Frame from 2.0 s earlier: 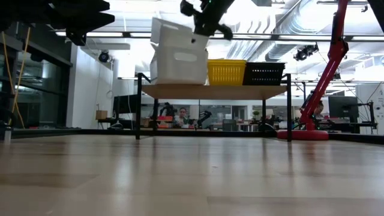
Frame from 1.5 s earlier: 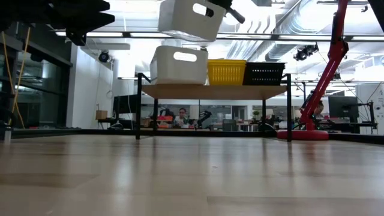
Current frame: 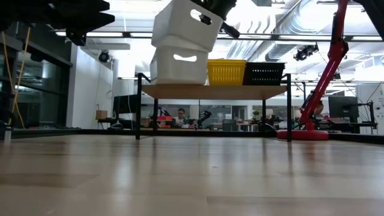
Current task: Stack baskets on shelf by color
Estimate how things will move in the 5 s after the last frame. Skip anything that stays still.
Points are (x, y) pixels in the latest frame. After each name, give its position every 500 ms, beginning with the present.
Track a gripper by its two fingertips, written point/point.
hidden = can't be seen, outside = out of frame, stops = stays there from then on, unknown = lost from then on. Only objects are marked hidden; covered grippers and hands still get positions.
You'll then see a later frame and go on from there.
white plastic basket: (187, 28) (184, 31) (184, 35) (182, 39) (182, 42) (183, 46) (183, 51) (182, 58) stops
robot's right gripper: (197, 43)/(197, 43) (195, 48)/(195, 48) (195, 48)/(195, 48) (191, 53)/(191, 53) (196, 56)/(196, 56) (197, 57)/(197, 57) (195, 56)/(198, 58) (192, 47)/(201, 52) (208, 43)/(216, 46) (225, 36)/(231, 36) (253, 64)/(256, 65)

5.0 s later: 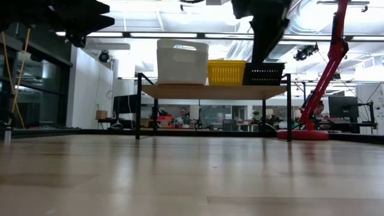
white plastic basket: (182, 58) (182, 58) (182, 58) (182, 58) (182, 58) (179, 60) (173, 61) stops
white plastic basket: (182, 67) (182, 67) (182, 67) (182, 67) (182, 67) (179, 67) (173, 69) stops
robot's left gripper: (115, 20)/(110, 10) (115, 21)/(111, 11) (115, 20)/(111, 11) (114, 12)/(110, 1) (114, 13)/(110, 3) (114, 14)/(111, 3) (114, 14)/(111, 4) (114, 13)/(111, 3) (114, 13)/(111, 3) (114, 13)/(110, 2) (114, 8)/outside
robot's right gripper: (253, 64)/(256, 65) (251, 38)/(252, 49) (222, 8)/(222, 23) (168, 27)/(169, 27) (167, 60)/(167, 60) (157, 64)/(157, 64) (160, 36)/(160, 36) (205, 49)/(205, 49) (204, 57)/(204, 57) (242, 51)/(242, 51) (266, 51)/(266, 51)

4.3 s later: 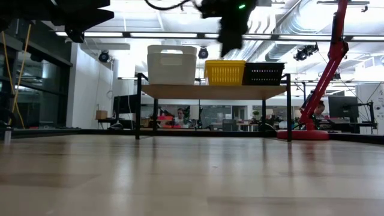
robot's left gripper: (114, 13)/(111, 3) (114, 10)/outside (114, 8)/outside (114, 7)/outside (114, 8)/outside (115, 14)/(111, 3) (97, 19)/(84, 5) outside outside outside outside
robot's right gripper: (219, 56)/(219, 56) (272, 64)/(272, 64) (260, 25)/(260, 25) (249, 43)/(249, 43) (266, 44)/(266, 44) (280, 52)/(280, 52) (276, 33)/(276, 33) (262, 39)/(262, 39) (257, 41)/(257, 41) (257, 43)/(257, 43) (257, 45)/(257, 45)

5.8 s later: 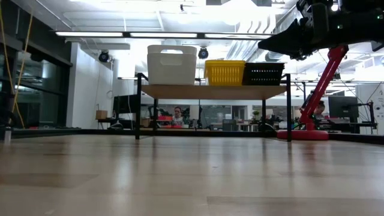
white plastic basket: hidden hidden hidden hidden hidden hidden hidden hidden (168, 29) (168, 36) (169, 43)
robot's left gripper: outside outside outside outside outside (61, 11)/(61, 11) outside (171, 1)/(171, 1) (162, 21)/(162, 21) (168, 32)/(168, 32) (169, 28)/(169, 30)

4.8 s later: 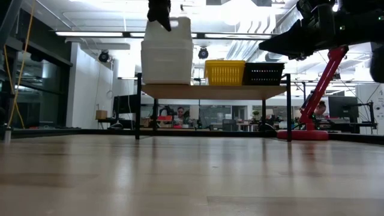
white plastic basket: (169, 40) (169, 46) (170, 52) (169, 55) (169, 55) (171, 51) (168, 33) (163, 12) (168, 15) (167, 29) (166, 34)
robot's left gripper: (168, 30)/(168, 31) (169, 17)/(169, 22) (160, 12)/(166, 10) (151, 33)/(158, 30) (149, 46)/(157, 43) (154, 42)/(155, 42) (153, 25)/(154, 25) (150, 1)/(150, 1) (157, 15)/(157, 15) (158, 29)/(158, 29) (152, 37)/(152, 37)

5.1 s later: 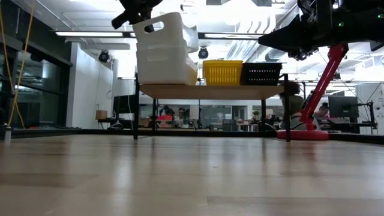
white plastic basket: (166, 35) (168, 46) (170, 53) (170, 53) (171, 52) (171, 35) (167, 26) (163, 20) (165, 22) (169, 25) (171, 26)
robot's left gripper: (152, 37)/(152, 37) (152, 36)/(154, 35) (156, 32)/(162, 29) (153, 45)/(159, 43) (156, 48)/(158, 47) (159, 33)/(159, 33) (159, 7)/(159, 7) (155, 23)/(155, 23) (158, 33)/(158, 33) (161, 35)/(161, 35) (165, 38)/(165, 38)

